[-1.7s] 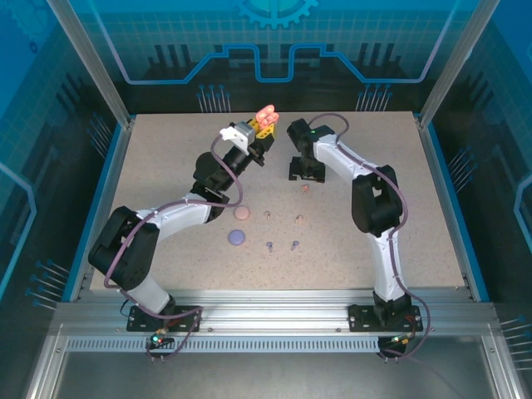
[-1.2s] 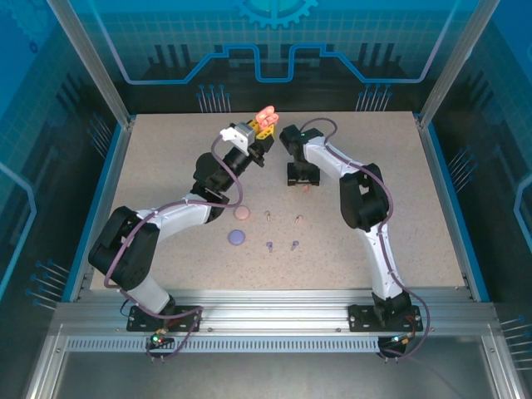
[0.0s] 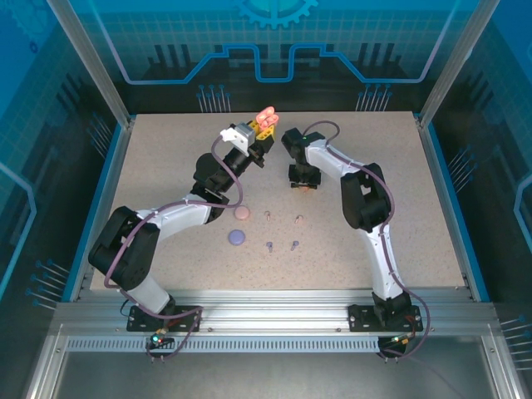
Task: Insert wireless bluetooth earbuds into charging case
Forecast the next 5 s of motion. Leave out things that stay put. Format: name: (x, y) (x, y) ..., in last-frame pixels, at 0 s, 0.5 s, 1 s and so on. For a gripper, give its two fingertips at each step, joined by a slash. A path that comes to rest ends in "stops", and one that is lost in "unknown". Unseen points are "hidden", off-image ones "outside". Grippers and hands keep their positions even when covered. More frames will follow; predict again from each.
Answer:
salmon pink rectangular charging case: (267, 118) (267, 118) (267, 118) (266, 118) (266, 117) (265, 116) (269, 117) (280, 124) stops
salmon pink earbud: (305, 188) (305, 188) (305, 188) (307, 187) hidden hidden hidden hidden hidden hidden (290, 117)
robot's left gripper: (265, 119)/(271, 123) (265, 119)/(271, 122) (265, 119)/(271, 122) (265, 118)/(271, 121) (265, 118)/(271, 121) (263, 116)/(269, 120) (266, 117)/(272, 121) (280, 124)/(286, 129) stops
robot's right gripper: (303, 185)/(312, 186) (305, 184)/(314, 185) (306, 184)/(312, 185) (307, 183)/(313, 183) (309, 185)/(315, 184) (320, 154)/(327, 154) (327, 115)/(336, 114) (316, 100)/(325, 98) (309, 100)/(317, 99) (300, 96)/(308, 94) (294, 106)/(301, 104)

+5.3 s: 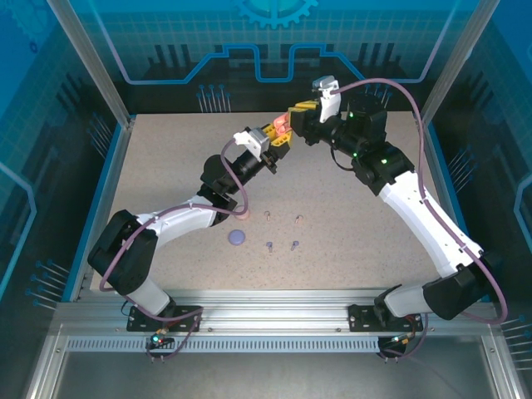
robot's right gripper: (294, 107)/(301, 104) (294, 111)/(301, 109) (295, 113)/(301, 111) (296, 110)/(302, 108) (295, 114)/(300, 112) (293, 116)/(299, 113) (293, 118)/(301, 114) (293, 119)/(304, 114) (294, 125)/(309, 118) (298, 138)/(322, 127) (321, 127)/(345, 124)

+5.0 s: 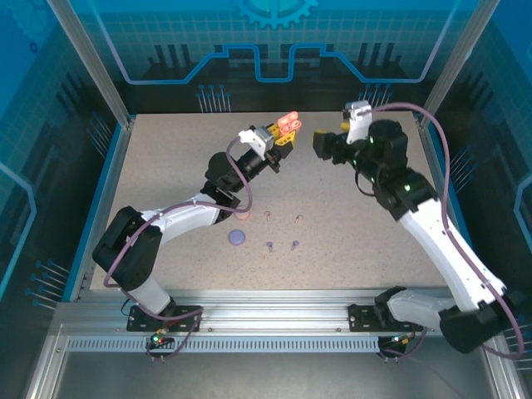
salmon pink rectangular charging case: (288, 124) (295, 141) (297, 145) (298, 150) (303, 154) (314, 165) (326, 178) (323, 180) stops
salmon pink earbud: (295, 125) (300, 144) hidden hidden hidden hidden hidden hidden hidden hidden hidden
robot's left gripper: (287, 123)/(293, 128) (294, 140)/(299, 146) (297, 145)/(301, 150) (298, 146)/(302, 152) (299, 146)/(303, 151) (314, 160)/(318, 161) (327, 175)/(331, 173) (324, 178)/(329, 176) (306, 177)/(322, 171) (269, 150)/(297, 147) (229, 152)/(260, 150)
robot's right gripper: (322, 128)/(346, 125) (318, 95)/(319, 95) (303, 119)/(303, 119) (304, 137)/(304, 137) (330, 131)/(331, 132) (344, 175)/(356, 181) (353, 168)/(372, 178) (357, 168)/(375, 179) (359, 165)/(382, 179) (362, 168)/(389, 183) (346, 182)/(375, 193)

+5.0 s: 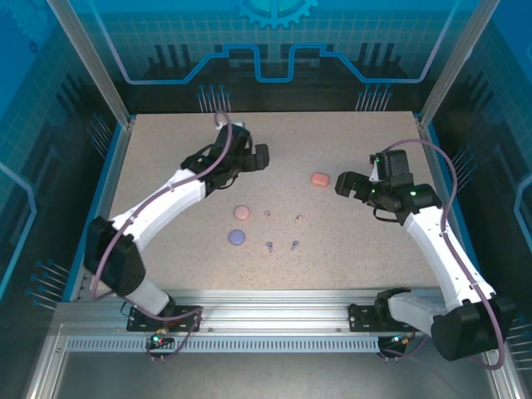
purple round charging case: (236, 237) (236, 237) (236, 237) (236, 237) (236, 237) (235, 237) (235, 237) (243, 227) (264, 202) (280, 181) (277, 178)
robot's left gripper: (228, 153)/(259, 151) (197, 171)/(225, 160) (174, 175)/(196, 156) (156, 189)/(172, 164) (159, 195)/(173, 170) (159, 194)/(173, 169) (164, 192)/(177, 167) (170, 192)/(183, 168) (181, 193)/(196, 172) (216, 185)/(231, 174) (246, 189)/(261, 184)
robot's right gripper: (346, 182)/(374, 193) (308, 203)/(337, 209) (245, 218)/(274, 217) (230, 227)/(254, 225) (227, 231)/(247, 230) (228, 232)/(246, 232) (228, 233)/(246, 233) (229, 233)/(243, 232) (241, 221)/(254, 222) (279, 173)/(290, 179) (276, 169)/(283, 179)

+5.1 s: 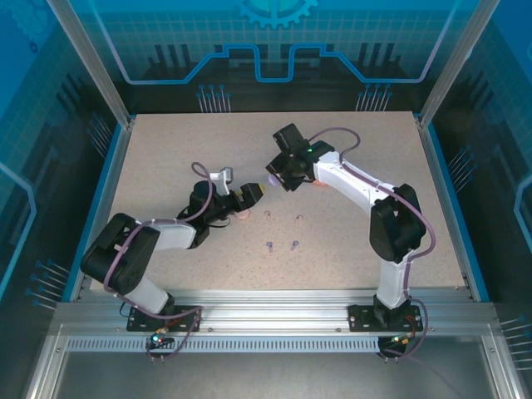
robot's left gripper: (250, 190)/(264, 185) (263, 182)/(271, 179) (268, 180)/(274, 178) (269, 178)/(272, 176) (270, 178)/(272, 176) (273, 173)/(276, 173) (278, 172)/(280, 173) stops
robot's right gripper: (275, 169)/(283, 179) (275, 171)/(282, 181) (272, 170)/(279, 180) (270, 171)/(277, 181) (268, 167)/(280, 184) (306, 159)/(323, 172) (294, 172)/(308, 175) (286, 173)/(298, 174) (289, 169)/(300, 171) (294, 164)/(308, 175) (281, 159)/(291, 177)

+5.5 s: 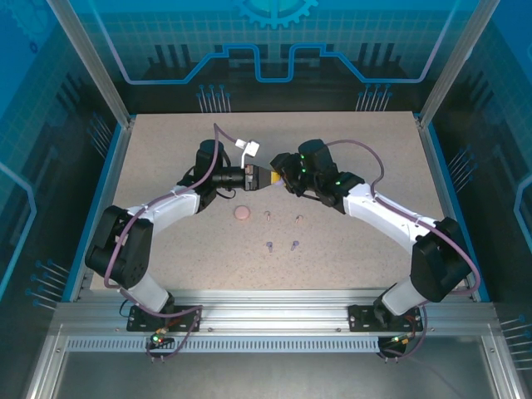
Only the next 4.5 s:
robot's right gripper: (276, 161)/(282, 172) (279, 164)/(284, 175) (280, 163)/(284, 175) (297, 149)/(307, 171) (297, 158)/(313, 163) (285, 169)/(299, 171) (286, 170)/(298, 172) (293, 171)/(305, 175) (287, 171)/(297, 173) (283, 169)/(290, 171)

